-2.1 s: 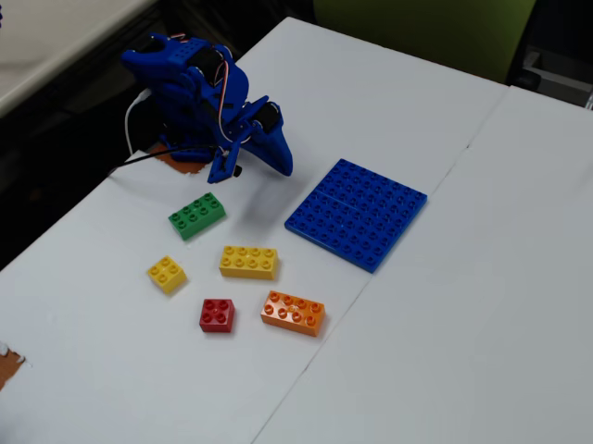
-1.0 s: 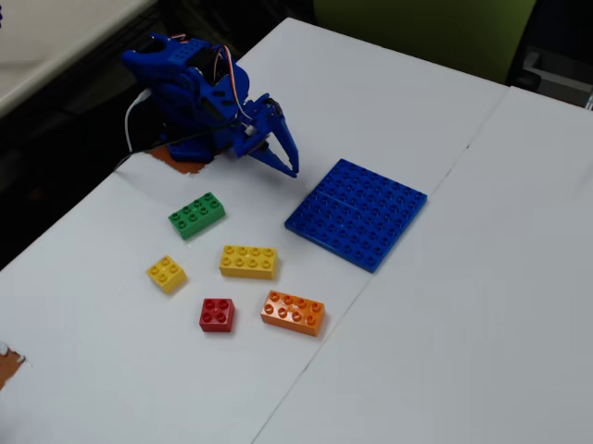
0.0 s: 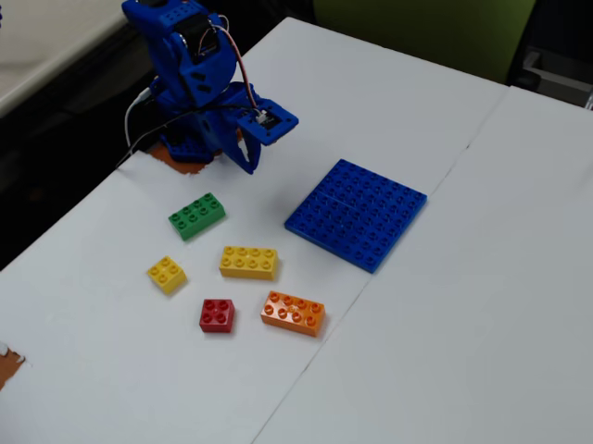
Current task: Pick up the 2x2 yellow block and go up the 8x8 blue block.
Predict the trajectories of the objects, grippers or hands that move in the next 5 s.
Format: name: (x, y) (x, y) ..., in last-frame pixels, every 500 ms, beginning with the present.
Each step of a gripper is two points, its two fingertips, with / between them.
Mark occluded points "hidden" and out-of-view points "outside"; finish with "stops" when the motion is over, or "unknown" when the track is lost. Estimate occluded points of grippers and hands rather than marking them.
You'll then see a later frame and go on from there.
yellow 2x2 block: (167, 275) (167, 275) (167, 275) (167, 275) (167, 275) (174, 264) (211, 207) (248, 151) (321, 100) (357, 132) (359, 155)
blue robot gripper: (250, 174)/(253, 171) (208, 192)/(217, 186) (177, 226)/(197, 213) (153, 259)/(182, 240) (155, 281)/(183, 260) (161, 275)/(185, 255) (198, 219)/(223, 197) (235, 162)/(261, 140) (306, 114)/(333, 84) (345, 145)/(368, 118) (348, 167)/(367, 142)

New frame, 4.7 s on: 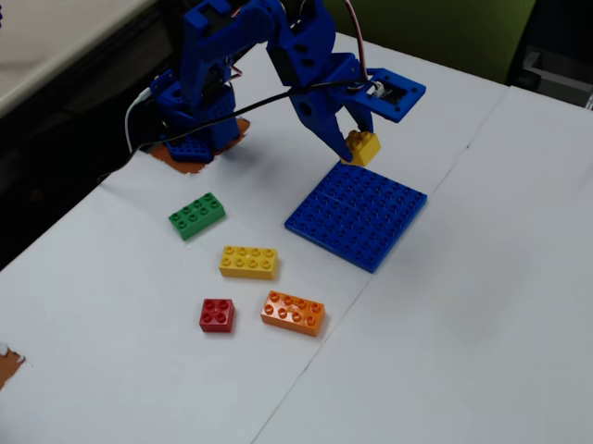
yellow 2x2 block: (360, 148) (358, 160) (356, 167) stops
blue robot gripper: (349, 160)/(370, 134) (348, 172)/(366, 147) (347, 179)/(364, 155) stops

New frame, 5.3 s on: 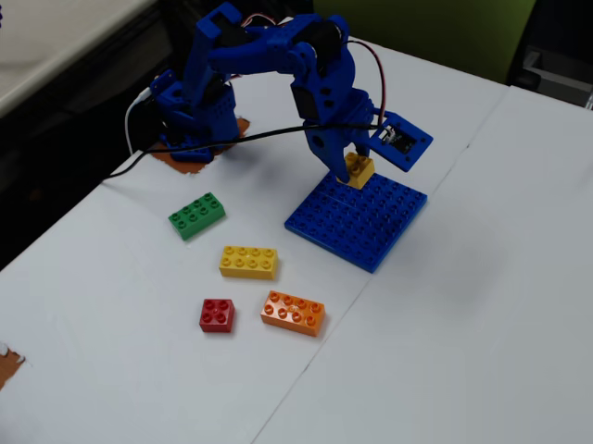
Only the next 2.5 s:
yellow 2x2 block: (356, 170) (356, 170) (356, 170) (356, 170) (347, 172) (313, 179)
blue robot gripper: (347, 182)/(365, 159) (347, 182)/(365, 159) (347, 182)/(365, 159) (347, 182)/(365, 159) (338, 184)/(357, 161) (304, 192)/(322, 168)

